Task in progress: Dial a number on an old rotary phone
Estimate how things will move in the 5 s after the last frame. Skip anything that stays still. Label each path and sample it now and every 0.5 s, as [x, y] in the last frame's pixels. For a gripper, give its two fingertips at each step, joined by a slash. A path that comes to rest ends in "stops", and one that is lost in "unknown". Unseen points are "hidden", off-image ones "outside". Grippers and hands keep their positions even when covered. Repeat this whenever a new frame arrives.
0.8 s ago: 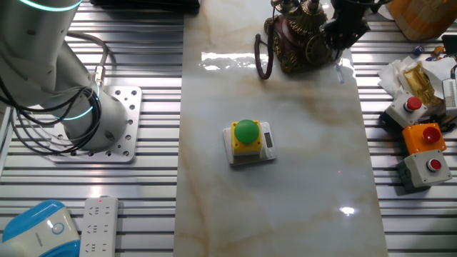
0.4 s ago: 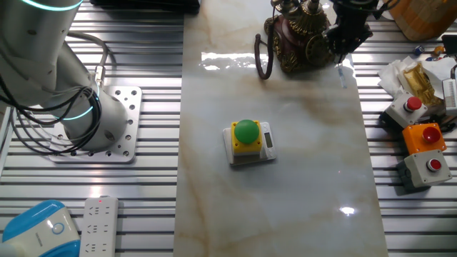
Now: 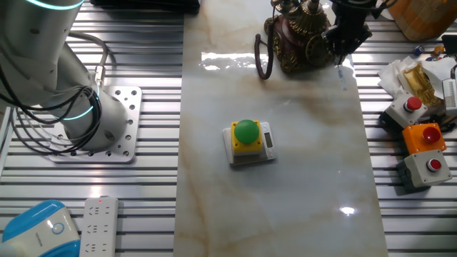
translucent blue pen: [341, 76] [339, 78] [338, 80] [339, 83] [336, 82] [330, 81] [319, 82] [309, 90] [298, 98] [292, 103] [291, 104]
gripper: [338, 63]/[338, 63] [337, 65]/[337, 65] [336, 66]/[337, 66] [337, 70]/[338, 70] [338, 66]/[338, 66] [328, 66]/[328, 66] [322, 70]/[322, 70] [313, 80]/[314, 80] [307, 87]/[307, 87] [304, 90]/[304, 91] [304, 93]/[304, 94]

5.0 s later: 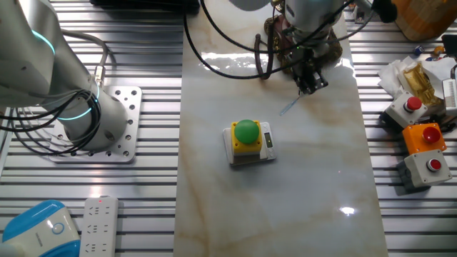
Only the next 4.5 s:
translucent blue pen: [291, 104] [289, 107] [289, 109] [288, 108] [285, 113] [281, 103] [280, 94] stops
gripper: [304, 93]/[304, 94] [302, 98]/[302, 99] [302, 101]/[302, 102] [300, 101]/[300, 101] [298, 101]/[298, 101] [298, 98]/[300, 104] [298, 98]/[300, 105] [298, 101]/[298, 101] [296, 100]/[296, 100] [293, 100]/[293, 100]

